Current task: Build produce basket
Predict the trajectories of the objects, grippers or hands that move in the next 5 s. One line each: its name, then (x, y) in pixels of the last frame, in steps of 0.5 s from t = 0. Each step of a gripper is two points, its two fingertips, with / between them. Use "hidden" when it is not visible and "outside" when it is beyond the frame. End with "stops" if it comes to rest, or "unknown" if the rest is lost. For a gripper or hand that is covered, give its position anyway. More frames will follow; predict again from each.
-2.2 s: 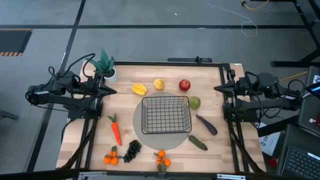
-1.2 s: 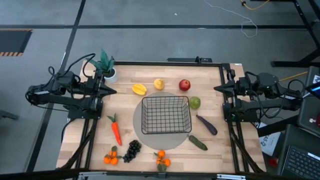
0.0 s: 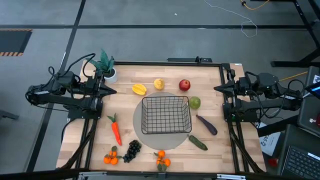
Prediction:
robot's left gripper: (117, 92)/(117, 92) (117, 92)/(117, 92) (117, 92)/(117, 92) (117, 92)/(117, 92) (117, 92)/(117, 92) (117, 92)/(117, 92) (117, 91)/(117, 91) (117, 90)/(117, 90) (116, 89)/(116, 89) (118, 88)/(118, 88) (126, 85)/(126, 89)
robot's right gripper: (214, 89)/(214, 89) (214, 88)/(214, 88) (214, 88)/(214, 88) (210, 73)/(210, 73) (207, 71)/(207, 71) (202, 78)/(202, 78) (202, 79)/(202, 79) (202, 79)/(203, 79) (202, 79)/(202, 79) (199, 79)/(201, 76) (198, 81)/(200, 77)

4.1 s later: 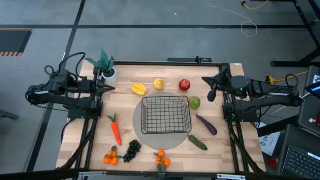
robot's left gripper: (116, 88)/(116, 88) (119, 88)/(119, 88) (127, 85)/(127, 89) (118, 104)/(117, 107) (112, 115)/(112, 118) (111, 114)/(112, 117) (113, 117)/(113, 120) (111, 120)/(111, 121) (121, 115)/(121, 115) (121, 116)/(121, 116) (122, 115)/(122, 118)

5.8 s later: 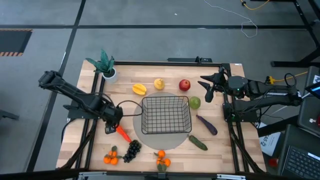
orange carrot: (121, 130) (121, 131) (121, 132) (121, 133) (121, 130) (122, 125) hidden (125, 118) (126, 118) stops
robot's left gripper: (115, 121)/(115, 125) (112, 119)/(113, 123) (114, 120)/(114, 125) (112, 122)/(113, 126) (113, 123)/(113, 123) (110, 113)/(110, 113) (120, 108)/(120, 108) (124, 111)/(124, 112) (122, 104)/(123, 109) (116, 94)/(117, 99) (125, 96)/(127, 101)

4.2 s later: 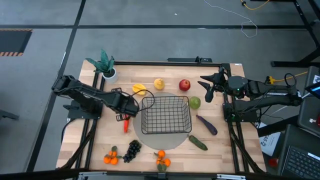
robot's left gripper: (120, 100)/(121, 105) (122, 95)/(124, 99) (128, 99)/(130, 103) (131, 101)/(131, 106) (133, 102)/(132, 107) (132, 104)/(131, 109) (133, 101)/(132, 105) (134, 100)/(133, 105) (134, 104)/(136, 108) (131, 106)/(134, 110) (133, 108)/(136, 112)

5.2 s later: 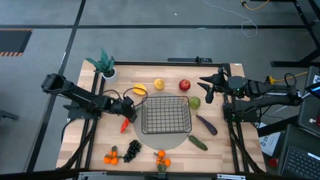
orange carrot: (129, 119) (127, 118) (125, 117) (129, 111) (145, 102) (160, 102) (169, 108) (173, 111) stops
robot's left gripper: (133, 109)/(136, 112) (134, 109)/(137, 112) (135, 111)/(135, 111) (134, 104)/(134, 104) (160, 97)/(160, 97) (168, 94)/(169, 98) (162, 95)/(163, 100) (143, 78)/(146, 82) (146, 66)/(148, 69) (164, 72)/(166, 75) (160, 76)/(162, 79)

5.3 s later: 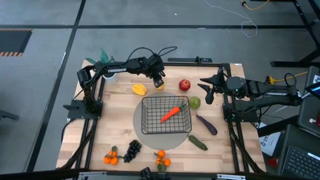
yellow pear: (159, 84) (159, 84) (159, 84) (158, 83) (158, 83) (158, 83) (161, 84) (162, 91) (162, 101) (161, 109) (158, 114)
robot's left gripper: (160, 75)/(162, 78) (160, 76)/(162, 79) (162, 77)/(163, 80) (161, 78)/(162, 79) (159, 78)/(159, 78) (161, 78)/(161, 78) (162, 78)/(162, 78) (164, 86)/(164, 86) (165, 98)/(165, 98) (164, 108)/(164, 108) (159, 116)/(159, 116)

